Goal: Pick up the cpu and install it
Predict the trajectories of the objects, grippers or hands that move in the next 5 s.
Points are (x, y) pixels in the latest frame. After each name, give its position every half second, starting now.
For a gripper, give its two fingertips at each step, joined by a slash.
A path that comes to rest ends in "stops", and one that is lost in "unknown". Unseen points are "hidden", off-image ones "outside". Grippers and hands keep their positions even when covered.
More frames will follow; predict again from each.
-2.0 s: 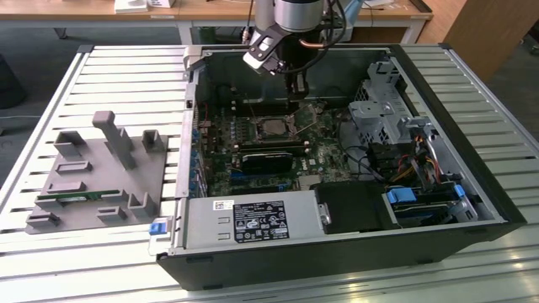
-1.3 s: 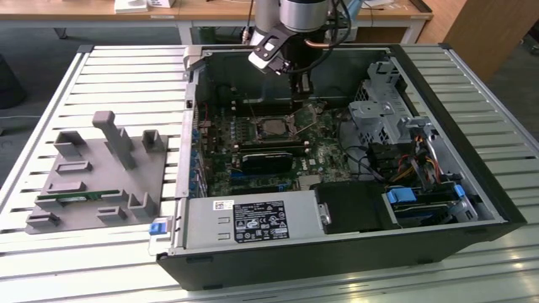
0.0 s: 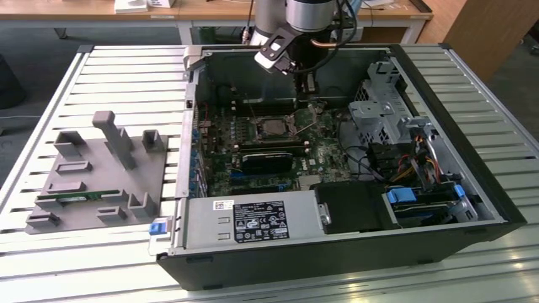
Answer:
gripper: (301, 111)/(301, 110) (303, 111)/(303, 110) (306, 110)/(306, 110) (308, 110)/(308, 110) (310, 110)/(310, 110) (312, 110)/(312, 110) (314, 110)/(314, 110) (317, 110)/(317, 109) (319, 110)/(319, 110) stops

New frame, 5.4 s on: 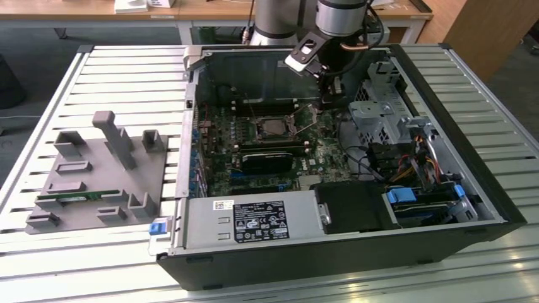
metal CPU socket load plate: (302, 120) (301, 119) (301, 119) (299, 118) (297, 117) (294, 117) (291, 116) (289, 116) (287, 116) stops
gripper: (323, 113)/(323, 113) (322, 115)/(322, 115) (320, 114)/(320, 114) (316, 114)/(316, 113) (310, 114)/(310, 114) (304, 114)/(304, 114) (300, 114)/(300, 114) (296, 115)/(296, 115) (294, 116)/(294, 116) (293, 117)/(293, 117) (287, 118)/(287, 118)

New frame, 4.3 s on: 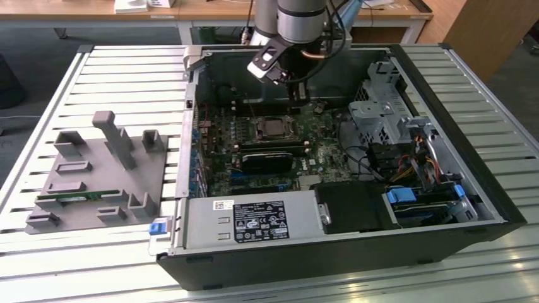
metal CPU socket load plate: (286, 116) (285, 117) (283, 117) (282, 118) (282, 118) (281, 118) (280, 119) (279, 120) (278, 121) stops
gripper: (294, 117)/(294, 117) (289, 118)/(289, 118) (287, 118)/(287, 118) (287, 119)/(287, 118) (286, 119)/(286, 119) (285, 119)/(285, 119) (282, 120)/(282, 120) (278, 122)/(278, 122) (276, 124)/(276, 124) (273, 125)/(273, 125) (269, 127)/(269, 126)

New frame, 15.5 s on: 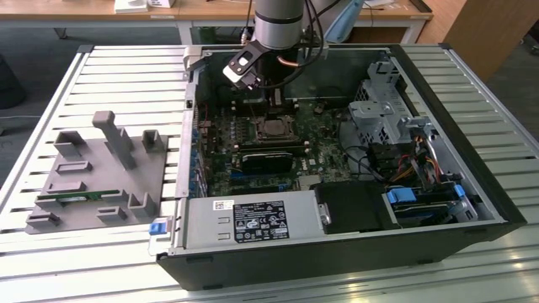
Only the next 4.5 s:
gripper: (271, 122)/(271, 121) (271, 121)/(271, 121) (272, 119)/(272, 119) (272, 116)/(272, 116) (272, 113)/(272, 112) (272, 109)/(272, 109) stops

